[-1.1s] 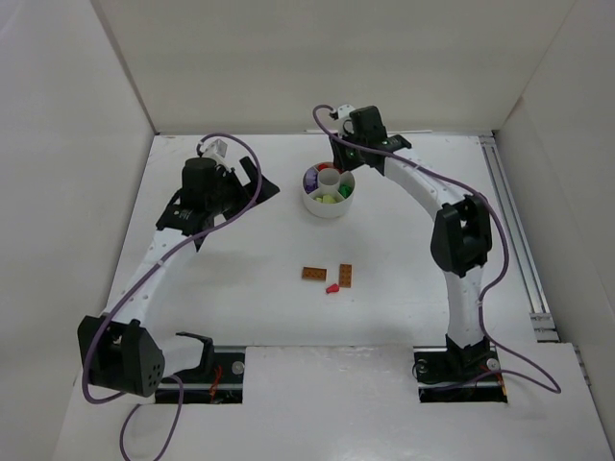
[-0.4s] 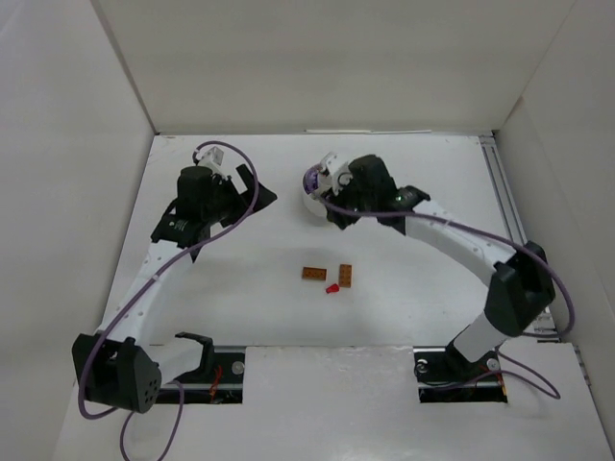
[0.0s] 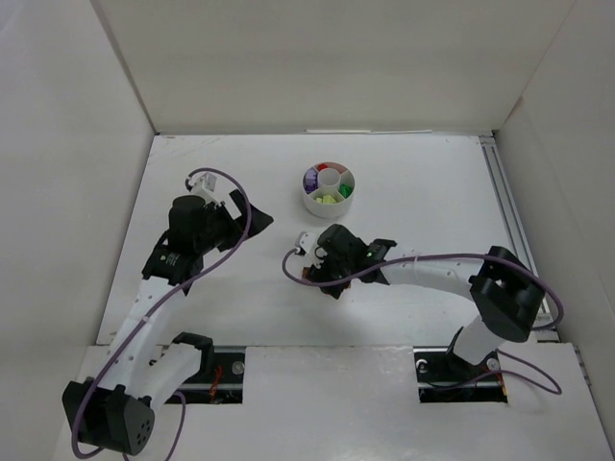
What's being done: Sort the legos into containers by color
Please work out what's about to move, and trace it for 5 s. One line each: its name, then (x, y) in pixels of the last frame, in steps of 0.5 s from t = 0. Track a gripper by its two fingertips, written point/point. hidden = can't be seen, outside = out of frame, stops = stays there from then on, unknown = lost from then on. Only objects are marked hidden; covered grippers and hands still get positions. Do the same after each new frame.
small red lego: hidden hidden hidden (335, 236) (334, 152) (335, 166) hidden (337, 170) stops
orange-brown lego plate: (345, 276) hidden (346, 285) (373, 264) stops
robot's left gripper: (245, 230)/(270, 217) (242, 235)/(268, 222) (240, 236)/(267, 223) (240, 225)/(267, 211) (238, 199)/(265, 185) (240, 195)/(266, 182) (243, 195)/(269, 182) (250, 231)/(276, 216) (253, 238)/(279, 224) (252, 243)/(279, 232) (254, 245)/(281, 235)
robot's right gripper: (323, 291)/(330, 276) (325, 295)/(332, 280) (331, 285)/(332, 283) (330, 224)/(331, 222) (329, 142)/(331, 141) (331, 154)/(333, 153) (331, 163)/(341, 158) (353, 170)/(374, 161) (364, 252)/(395, 257) (360, 257)/(386, 270) (373, 254)/(381, 259)

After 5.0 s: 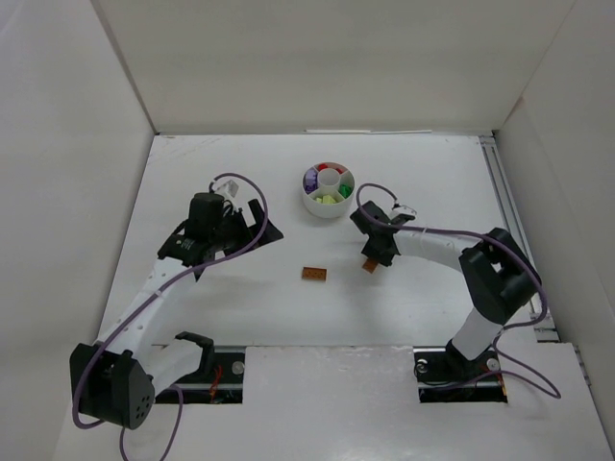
orange-brown lego plate: (314, 274) (314, 274) (314, 274) (314, 274) (314, 274) (314, 274) (314, 274) hidden (313, 216) (325, 172) (323, 170)
robot's left gripper: (254, 245)/(281, 235) (255, 243)/(282, 232) (257, 238)/(284, 226) (259, 232)/(286, 219) (260, 232)/(287, 219) (256, 233)/(283, 220) (246, 238)/(273, 224) (244, 242)/(272, 228) (244, 242)/(271, 229) (245, 238)/(272, 224) (246, 222)/(274, 209)
robot's right gripper: (373, 254)/(381, 259) (364, 212)/(375, 214) (339, 163)/(350, 161) (326, 159)/(336, 156) (321, 162)/(336, 158) (319, 191)/(335, 176) (316, 286)/(323, 266) (318, 278)/(322, 268) (316, 266)/(320, 257) (327, 179)/(335, 171) (325, 177)/(332, 170)

